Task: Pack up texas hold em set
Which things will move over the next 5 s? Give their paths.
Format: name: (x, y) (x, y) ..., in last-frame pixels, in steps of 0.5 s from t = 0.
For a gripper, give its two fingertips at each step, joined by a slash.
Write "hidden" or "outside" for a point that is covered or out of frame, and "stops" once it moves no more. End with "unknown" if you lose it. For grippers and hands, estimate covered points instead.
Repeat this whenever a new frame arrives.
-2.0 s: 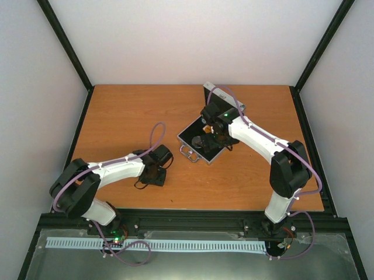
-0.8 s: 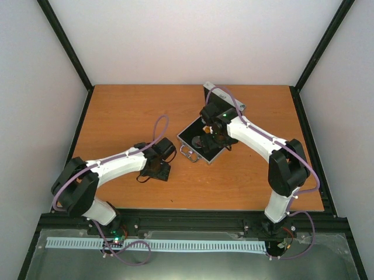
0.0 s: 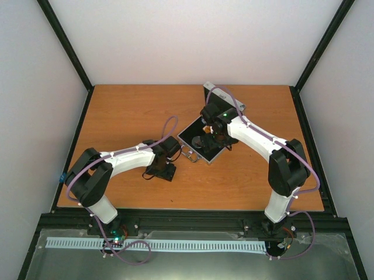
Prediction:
robot's left gripper: (156, 173)/(170, 178) (155, 175)/(169, 180) (156, 175)/(169, 179) (156, 172)/(170, 176) (156, 171)/(168, 175) (156, 171)/(167, 175) (155, 173)/(166, 177) (156, 173)/(165, 176) (157, 173)/(165, 176) (157, 169)/(165, 172) (158, 165)/(166, 168)

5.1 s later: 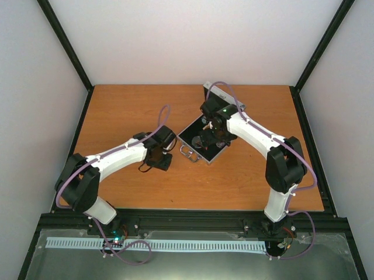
robot's left gripper: (159, 163)/(166, 166) (167, 149)/(175, 151) (182, 139)/(188, 141) (163, 129)/(177, 131) (157, 128)/(171, 130) (154, 130)/(168, 132) (152, 132)/(166, 134) (157, 131)/(165, 132) (158, 131)/(163, 132) (154, 129)/(165, 131) (153, 127)/(165, 129)
robot's right gripper: (206, 143)/(227, 138) (210, 140)/(231, 137) (215, 137)/(237, 135) (214, 138)/(236, 136) (213, 139)/(235, 136) (213, 141)/(234, 137) (213, 141)/(234, 138) stops

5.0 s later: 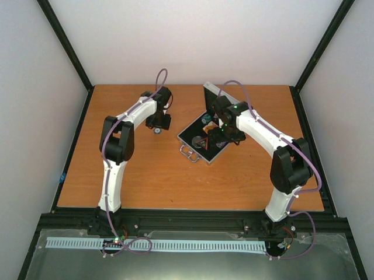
robot's left gripper: (153, 127)/(165, 129) (151, 130)/(163, 131) (153, 131)/(163, 132) (153, 133)/(160, 134) (152, 134)/(157, 135) (146, 129)/(160, 132) (147, 133)/(160, 135) (150, 134)/(159, 135) (151, 134)/(157, 135) (153, 134)/(156, 134) (147, 129)/(160, 132)

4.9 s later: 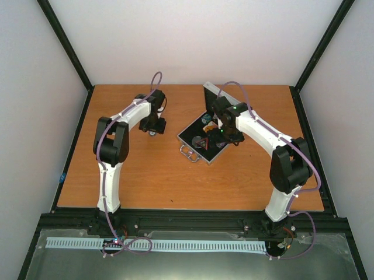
blue-green poker chip: (152, 133) (152, 133) (152, 133) (153, 133) (152, 133) (149, 131) (143, 131) (144, 130) (142, 130) stops
robot's left gripper: (147, 130)/(160, 133) (148, 133)/(160, 135) (147, 133)/(158, 134) (149, 133)/(157, 134) (149, 132)/(157, 133) (150, 127)/(157, 128) (153, 122)/(161, 122) (144, 124)/(159, 125) (140, 130)/(155, 130) (141, 130)/(155, 130) (138, 124)/(153, 124)
robot's right gripper: (211, 145)/(232, 142) (211, 145)/(232, 142) (211, 145)/(232, 142) (211, 145)/(232, 142) (211, 145)/(232, 142) (210, 145)/(230, 142) (204, 143)/(224, 141) stops

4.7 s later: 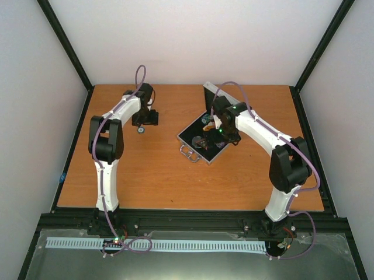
blue-green poker chip: (141, 130) (141, 130) (141, 130) (141, 130) (141, 130) (141, 130) (137, 131) (132, 132) stops
robot's left gripper: (140, 125)/(155, 125) (135, 125)/(150, 125) (136, 128)/(149, 128) (135, 133)/(147, 133) (138, 131)/(145, 131) (138, 131)/(145, 131) (138, 124)/(143, 124) (129, 126)/(143, 125) (127, 135)/(141, 133) (128, 135)/(140, 133) (128, 134)/(138, 132)

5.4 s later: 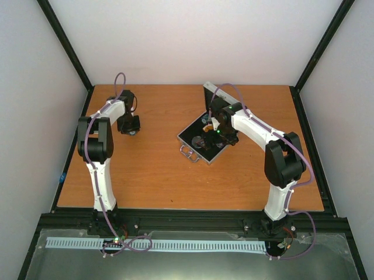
blue-green poker chip: (132, 132) (133, 132) (144, 127) (165, 132) (168, 133) (168, 133) hidden hidden (169, 134) hidden (148, 124)
robot's left gripper: (129, 134)/(136, 132) (130, 133)/(138, 131) (134, 126)/(141, 125) (144, 126)/(149, 125) (125, 121)/(135, 118) (114, 113)/(125, 108) (118, 122)/(129, 117) (121, 127)/(132, 122) (123, 130)/(134, 125) stops
robot's right gripper: (206, 148)/(225, 144) (206, 148)/(225, 144) (205, 147)/(225, 143) (204, 139)/(224, 136) (179, 128)/(198, 120) (163, 131)/(180, 124) (155, 137)/(171, 130) (158, 139)/(175, 131) (162, 136)/(174, 130) (165, 138)/(172, 134) (166, 145)/(172, 141)

